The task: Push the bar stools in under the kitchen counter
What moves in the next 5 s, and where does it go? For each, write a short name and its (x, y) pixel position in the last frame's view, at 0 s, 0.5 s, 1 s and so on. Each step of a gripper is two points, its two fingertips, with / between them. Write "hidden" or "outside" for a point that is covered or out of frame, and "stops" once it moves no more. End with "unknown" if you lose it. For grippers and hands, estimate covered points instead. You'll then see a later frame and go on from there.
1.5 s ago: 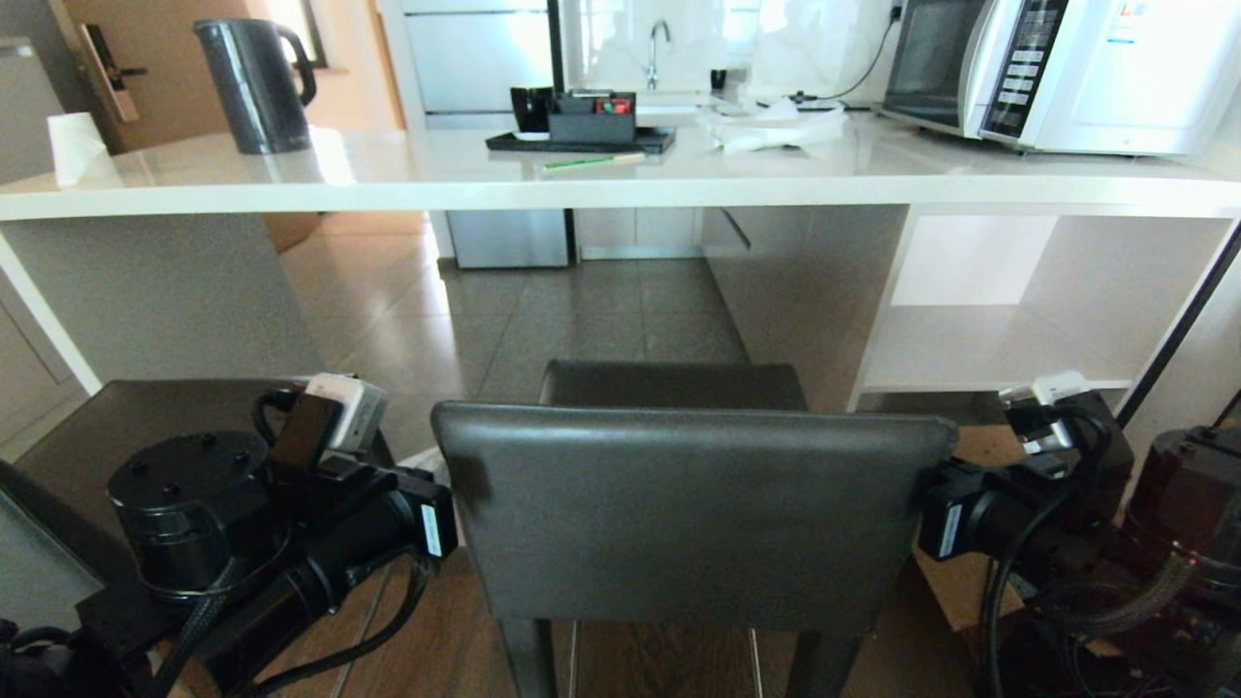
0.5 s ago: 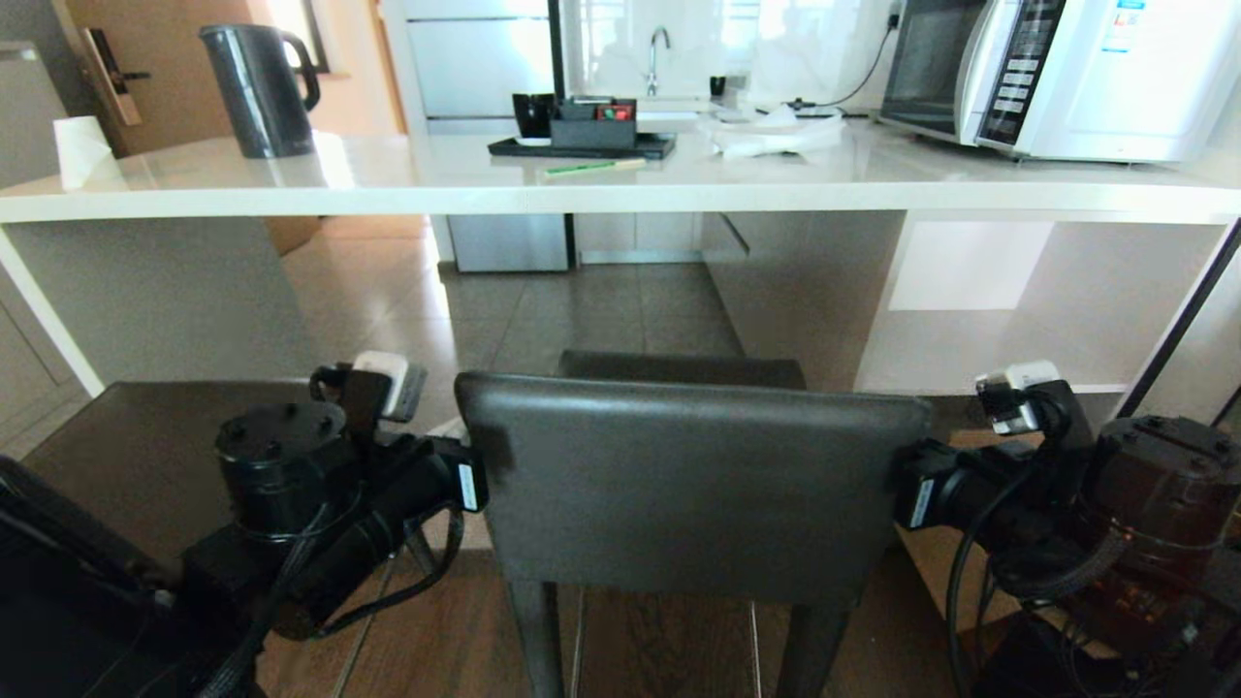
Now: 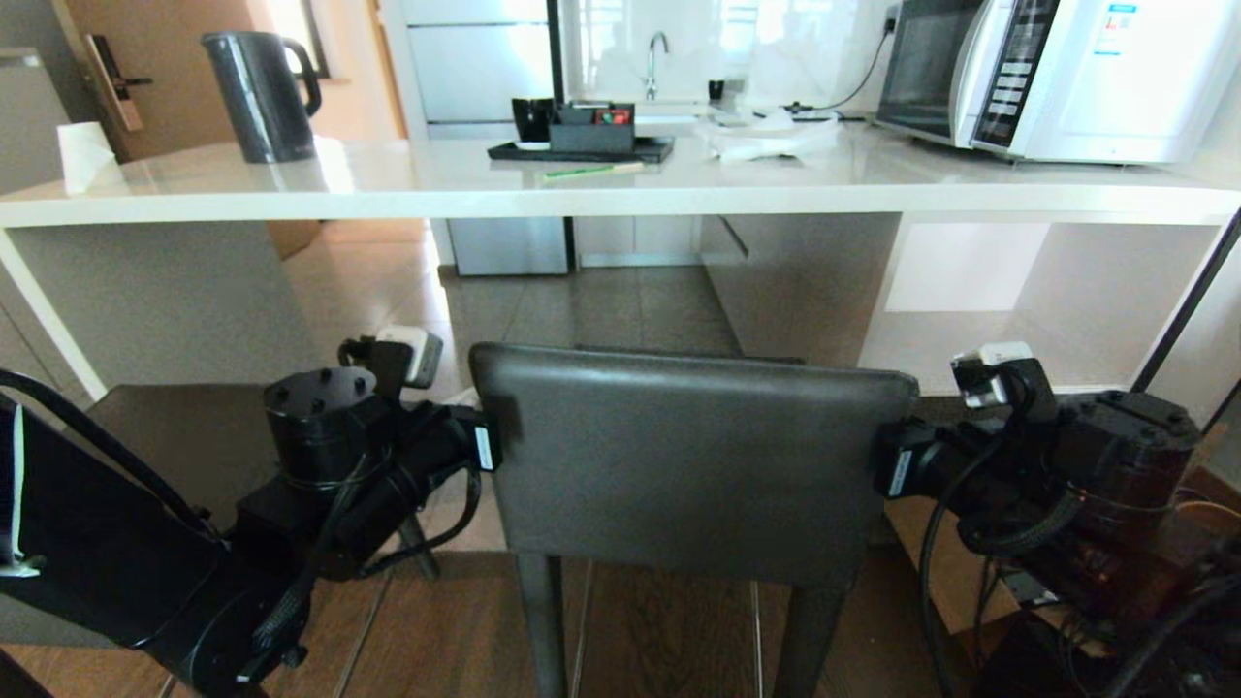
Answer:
dark gray leather bar stool: (688, 518) (676, 519) (663, 520) stops
dark gray leather bar stool: (165, 547) (165, 547) (165, 547) (165, 547) (165, 547) (165, 547) (165, 547) (165, 547) (157, 562) (133, 591) (105, 622)
robot's left gripper: (555, 415)/(558, 415) (527, 445)/(530, 446) (526, 457)/(528, 457) (530, 458)/(533, 459) (536, 454)/(539, 454) (547, 417)/(549, 417) (538, 409)/(540, 409) stops
robot's right gripper: (814, 422)/(817, 422) (775, 390)/(777, 389) (787, 421)/(789, 420) (770, 422)/(773, 421) (770, 413)/(772, 412) (780, 423)/(783, 422) (773, 406)/(776, 405) (777, 408)/(780, 407) stops

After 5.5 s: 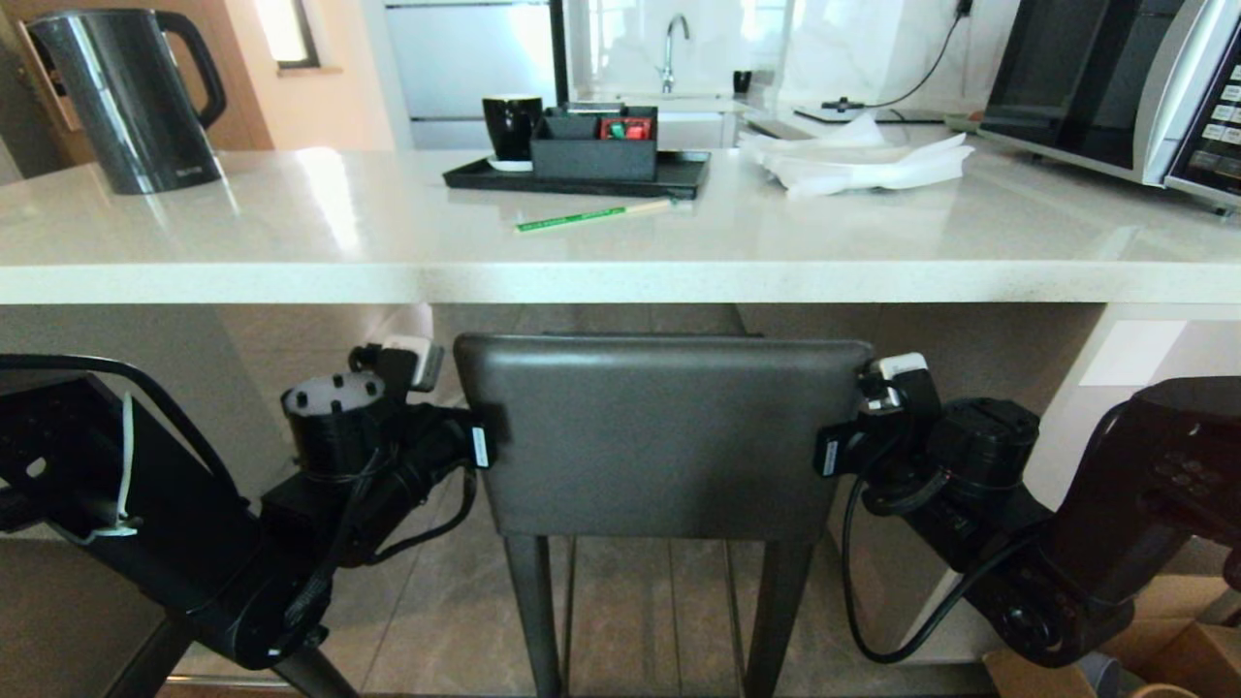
dark gray leather bar stool: (663, 512) (678, 512) (696, 512) (700, 520) (700, 520) (700, 520) (696, 517) stops
robot's left gripper: (535, 401)/(538, 402) (541, 399)/(544, 400) (568, 405)/(570, 405) (544, 414)/(547, 414) (524, 413)/(527, 414) (518, 399)/(521, 399) (527, 389)/(529, 390) (519, 388)/(521, 388) (440, 395)/(443, 395) (287, 382)/(291, 382) outside
robot's right gripper: (785, 405)/(787, 404) (803, 403)/(805, 402) (821, 399)/(823, 398) (855, 395)/(857, 395) (887, 405)/(890, 404) (892, 406)/(895, 406) (875, 427)/(878, 426) (880, 425)/(882, 424) (955, 414)/(958, 413) (1035, 407)/(1038, 407) (1156, 399)/(1161, 399)

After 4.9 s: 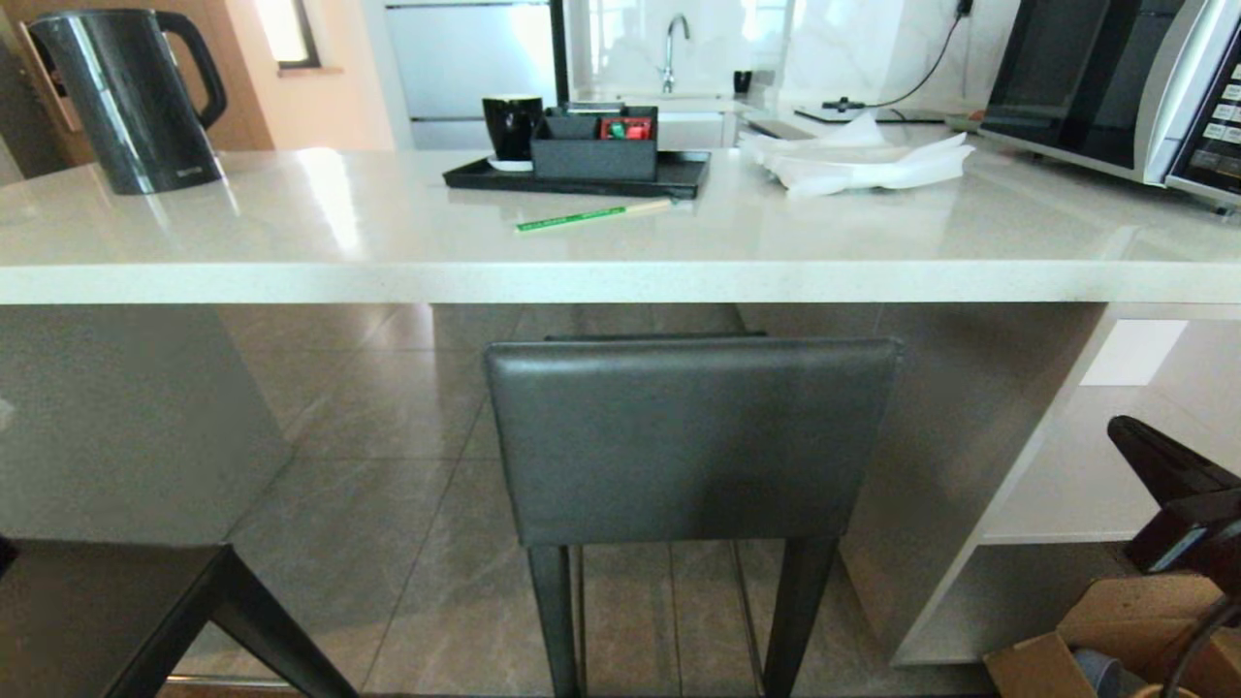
dark gray leather bar stool: (690, 514) (690, 514) (690, 514) (690, 514) (690, 514) (690, 514) (690, 514) (678, 487) (669, 459) (662, 431) (655, 403)
dark gray leather bar stool: (81, 655) (81, 655) (81, 655) (81, 655) (81, 655) (81, 655) (81, 655) (110, 621) (131, 594) (150, 572) (169, 549)
robot's left gripper: (41, 394)/(46, 393) outside outside outside outside outside stops
robot's right gripper: (1119, 406)/(1123, 405) outside outside outside outside outside stops

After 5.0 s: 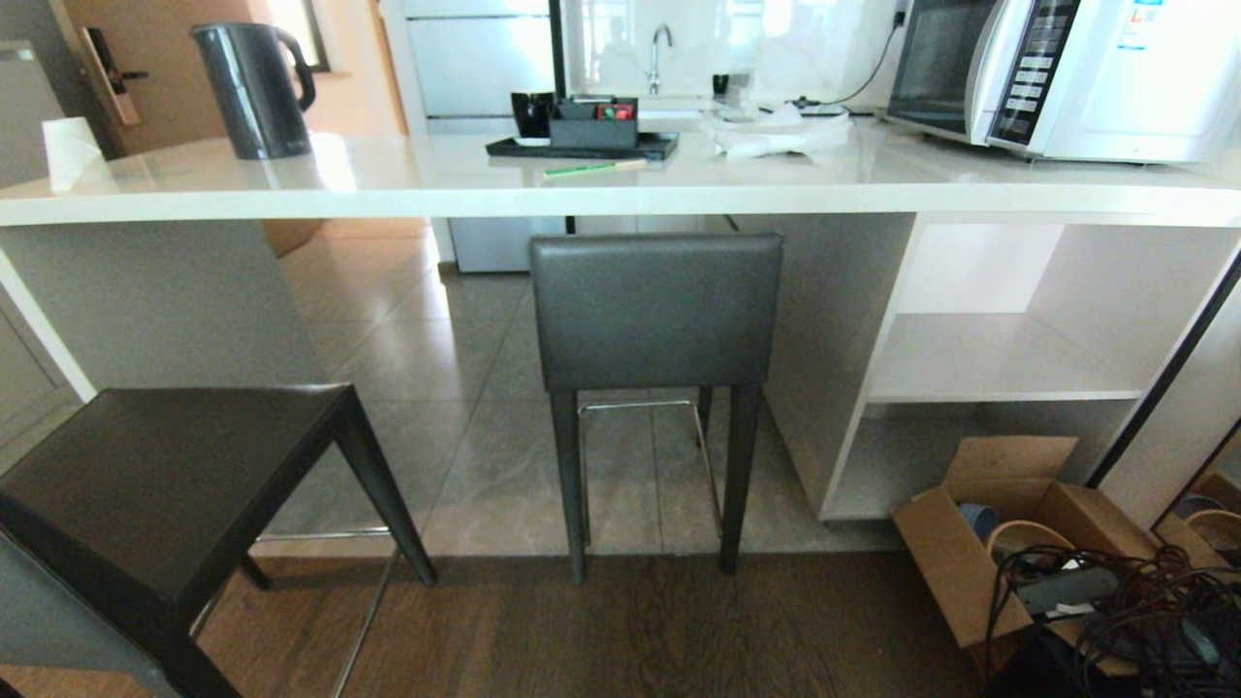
dark gray leather bar stool: (655, 403) (693, 403) (732, 403) (764, 402) (772, 398) (781, 393) (799, 389) (844, 388) (889, 386) (931, 383) (959, 380)
dark gray leather bar stool: (169, 549) (193, 547) (217, 546) (239, 544) (251, 541) (263, 538) (292, 536) (368, 537) (445, 538) (551, 538) (628, 537)

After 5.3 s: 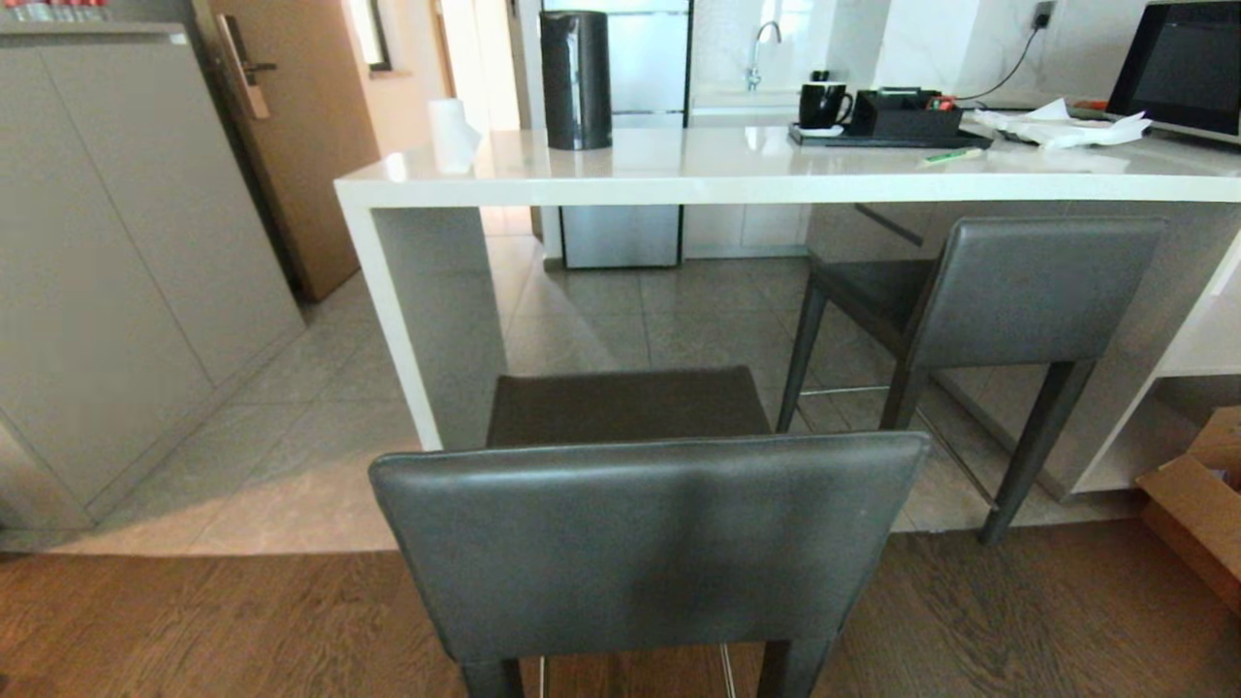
robot's left gripper: outside outside (104, 557)/(109, 557) (265, 487)/(269, 488) (345, 457)/(349, 458) (403, 476)/(407, 477) (425, 468)/(428, 469) (447, 476)/(450, 477) (465, 490)/(468, 491) (472, 476)/(475, 476) (476, 422)/(479, 422)
robot's right gripper: outside outside outside (1105, 443)/(1109, 441) (971, 409)/(974, 408) (901, 416)/(903, 414) (885, 427)/(888, 425) (849, 452)/(851, 450) (807, 421)/(810, 419) (800, 411)/(803, 410) (831, 402)/(834, 401)

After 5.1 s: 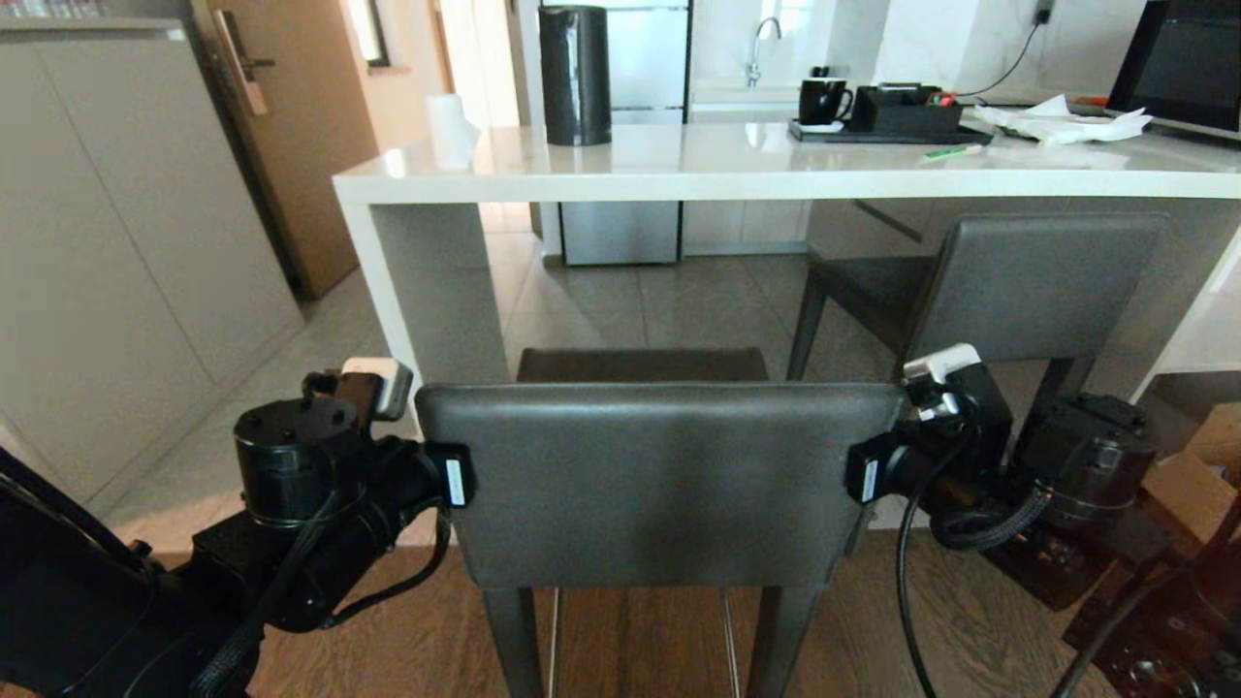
dark gray leather bar stool: (968, 380) (968, 380) (968, 380) (968, 380) (968, 380) (968, 380) (968, 380) (968, 380) (997, 407) (1034, 440) (1067, 469)
dark gray leather bar stool: (655, 522) (652, 520) (648, 519) (647, 517) (656, 514) (651, 512) (640, 510) (629, 508) stops
robot's left gripper: (477, 420)/(480, 421) (460, 410)/(463, 410) (464, 380)/(467, 380) (488, 428)/(491, 428) (507, 407)/(510, 408) (502, 381)/(504, 382) (475, 388)/(478, 388) stops
robot's right gripper: (830, 395)/(833, 394) (805, 372)/(808, 371) (804, 387)/(807, 386) (804, 397)/(806, 396) (808, 407)/(810, 406) (803, 415)/(806, 413) (775, 382)/(777, 381) stops

